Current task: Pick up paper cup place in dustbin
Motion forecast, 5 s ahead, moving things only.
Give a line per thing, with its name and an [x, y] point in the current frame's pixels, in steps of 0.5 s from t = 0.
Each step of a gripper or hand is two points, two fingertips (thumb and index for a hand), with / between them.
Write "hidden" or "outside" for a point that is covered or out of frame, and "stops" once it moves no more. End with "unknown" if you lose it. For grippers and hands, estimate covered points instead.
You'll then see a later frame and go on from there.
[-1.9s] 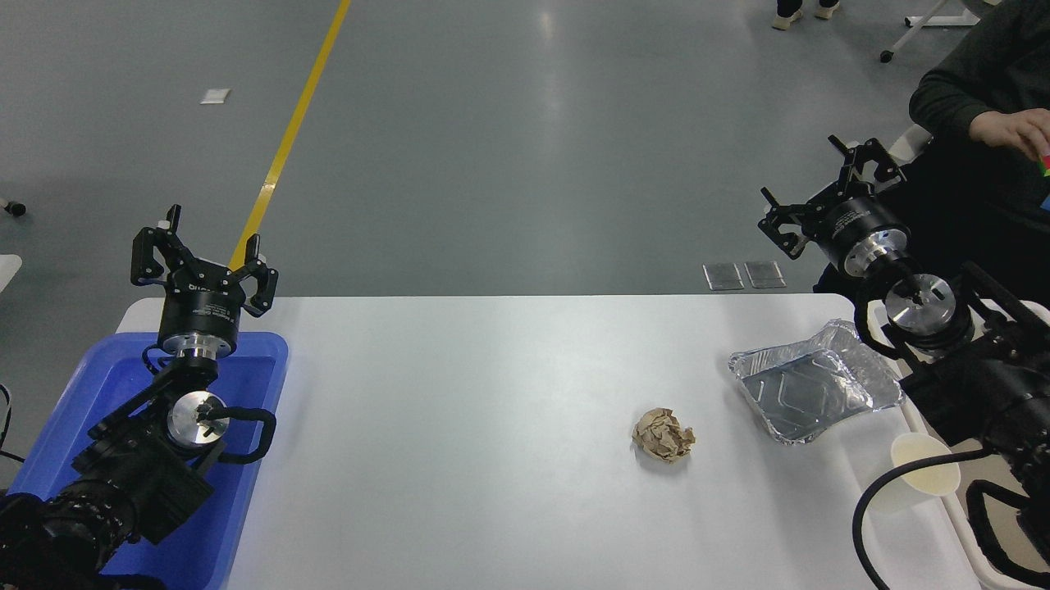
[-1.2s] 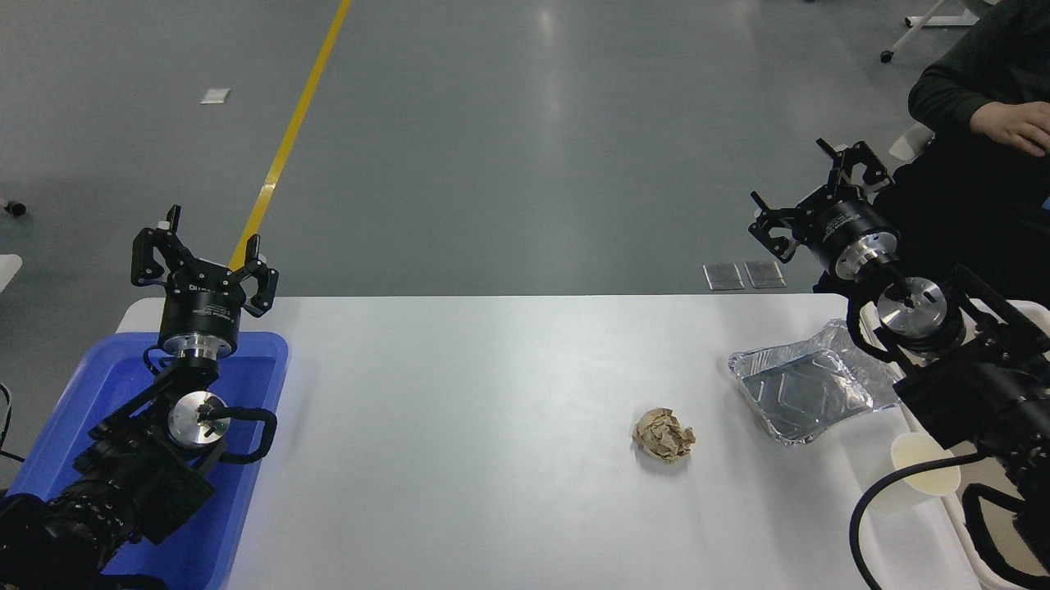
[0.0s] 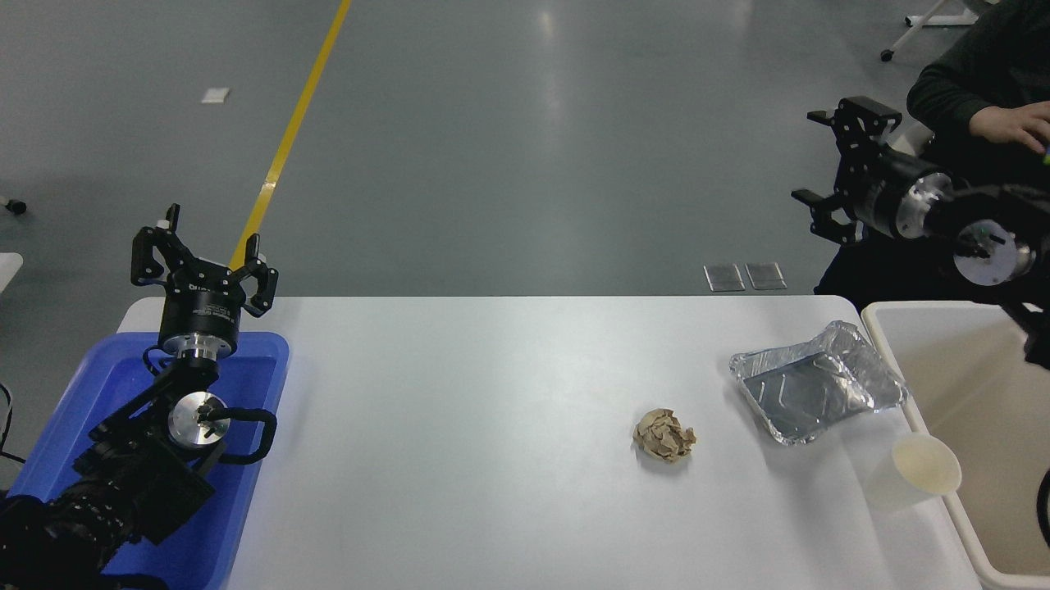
human hand: [1042, 152]/[1048, 134] [1045, 156]/[1048, 138] [1026, 157]/[1042, 145] [1024, 158]/[1042, 150] [1010, 143]/[1032, 130] [1002, 136]/[1026, 121] [1019, 144]/[1043, 125] [1045, 147]/[1048, 128] [1045, 147]/[1048, 129] [1039, 155]/[1048, 138] [1038, 158]/[1048, 148]
robot's right gripper: [817, 121]/[799, 192] [812, 173]/[842, 231] [843, 230]/[905, 264] [853, 342]/[929, 361] [802, 364]/[886, 370] [817, 367]/[905, 364] [858, 381]/[948, 378] [913, 421]/[996, 418] [921, 441]/[998, 435] [933, 452]/[1009, 443] [926, 462]/[979, 455]

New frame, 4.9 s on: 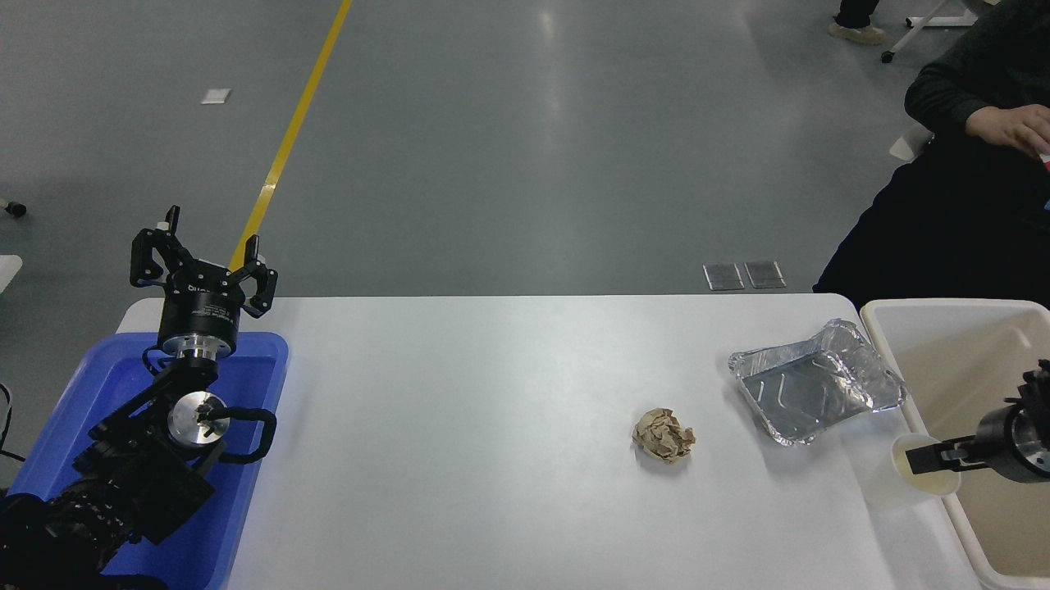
white paper cup: [911, 472] [912, 471] [915, 460] [927, 397] [986, 324] [1029, 279] hidden hidden hidden [1030, 426] [965, 449]
robot's right gripper: [922, 458]/[991, 449] [941, 467]/[941, 467] [939, 457]/[939, 457] [947, 410]/[947, 410] [1017, 329]/[1017, 329] outside outside outside outside outside outside/[1048, 488]

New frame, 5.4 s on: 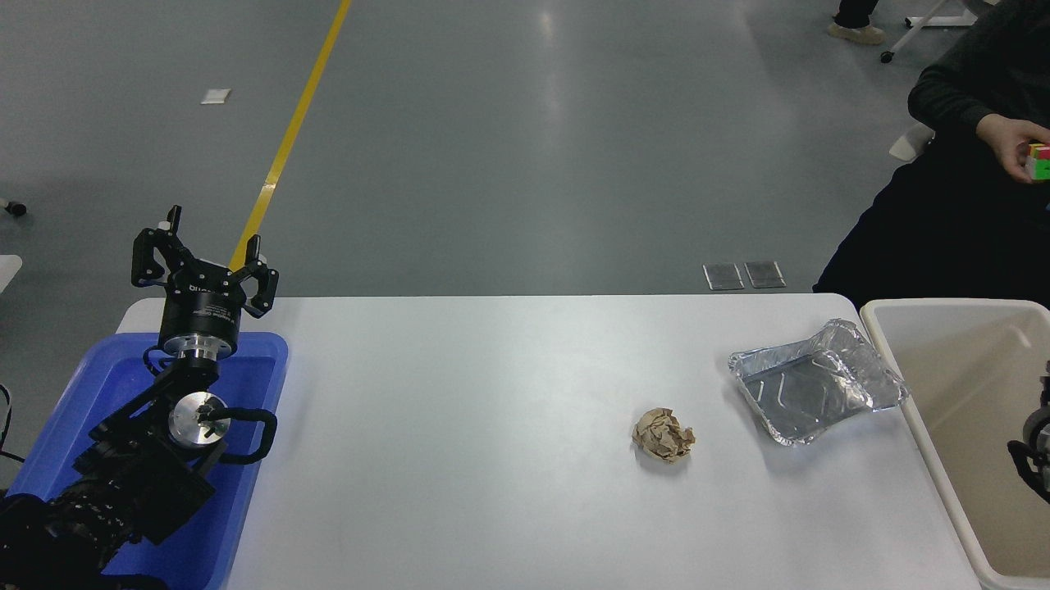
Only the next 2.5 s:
human hand: [1027, 180]/[1045, 143] [1034, 171]/[1048, 162] [1032, 174]/[1048, 169] [1020, 144]/[1047, 126] outside outside
robot's right gripper: outside/[1048, 456] [1026, 258]/[1044, 322] [900, 195]/[952, 237] [777, 251]/[851, 250] [759, 357]/[840, 352] [741, 374]/[826, 363]

